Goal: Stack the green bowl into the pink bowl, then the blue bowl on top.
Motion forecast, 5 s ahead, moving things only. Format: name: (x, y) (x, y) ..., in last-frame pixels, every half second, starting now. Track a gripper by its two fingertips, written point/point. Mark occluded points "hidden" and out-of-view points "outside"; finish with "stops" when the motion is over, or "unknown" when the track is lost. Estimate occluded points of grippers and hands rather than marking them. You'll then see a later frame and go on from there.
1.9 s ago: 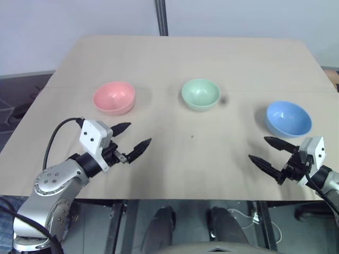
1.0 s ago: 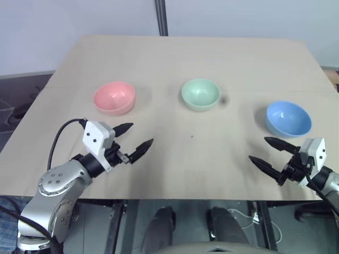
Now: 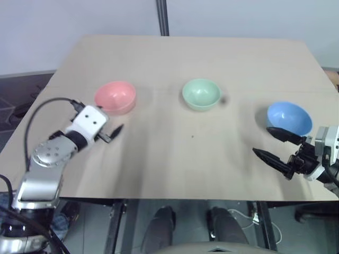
pink bowl: (114, 98) (114, 98) (120, 100) (148, 106) (175, 112) (187, 136) (186, 139) stops
left gripper: (103, 111)/(124, 124) (96, 103)/(115, 120) (113, 103)/(125, 119) (141, 115)/(151, 126) (169, 126)/(176, 134) (185, 141)/(181, 156) (185, 131)/(177, 157) (160, 117)/(162, 143) (129, 104)/(141, 126) (115, 103)/(131, 121) (112, 102)/(130, 120)
right gripper: (266, 128)/(252, 148) (270, 126)/(256, 146) (271, 125)/(256, 144) (272, 125)/(257, 144) (273, 125)/(257, 144) (274, 124)/(258, 143) (274, 124)/(258, 143) (265, 114)/(249, 133) (250, 96)/(234, 116) (211, 91)/(205, 115) (197, 95)/(194, 112)

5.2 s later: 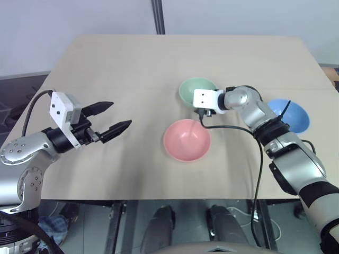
green bowl: (198, 94) (200, 88) (195, 107) (191, 129) (189, 138) stops
blue bowl: (288, 119) (288, 119) (288, 119) (288, 119) (288, 119) (288, 118) (289, 117) (262, 108) (215, 105) (201, 122) (191, 136)
left gripper: (114, 103)/(132, 121) (118, 98)/(136, 117) (124, 98)/(140, 118) (130, 99)/(144, 119) (140, 99)/(152, 120) (154, 97)/(163, 121) (169, 96)/(174, 122) (170, 96)/(175, 122) (165, 97)/(171, 122) (160, 101)/(166, 125) (156, 106)/(162, 130)
right gripper: (197, 98)/(194, 110) (199, 101)/(195, 108) (197, 114)/(197, 129) (195, 127)/(200, 151) (218, 130)/(222, 155) (246, 126)/(245, 145) (273, 122)/(268, 135) (255, 121)/(249, 128) (216, 124)/(209, 133) (213, 124)/(210, 138) (223, 119)/(221, 135)

